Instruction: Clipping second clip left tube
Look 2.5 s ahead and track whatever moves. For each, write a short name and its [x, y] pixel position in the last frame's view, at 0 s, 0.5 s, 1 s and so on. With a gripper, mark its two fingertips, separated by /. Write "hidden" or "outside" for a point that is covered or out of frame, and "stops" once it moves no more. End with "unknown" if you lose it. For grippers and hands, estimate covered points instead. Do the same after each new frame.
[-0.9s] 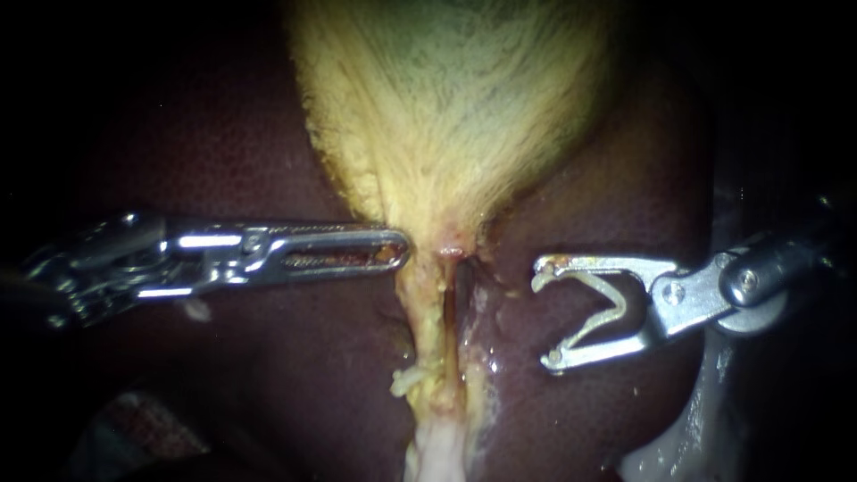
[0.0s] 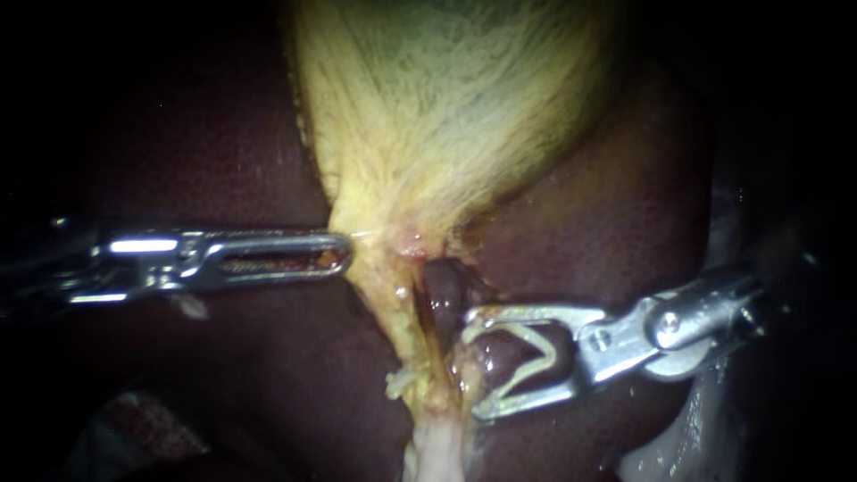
white surgical clip: [513, 363] [467, 354] [438, 348] [430, 351] [418, 363] [406, 374]
right gripper: [469, 319]/[477, 414] [428, 313]/[432, 400] [404, 310]/[404, 390] [398, 318]/[397, 390] [383, 335]/[384, 399] [367, 353]/[372, 409]

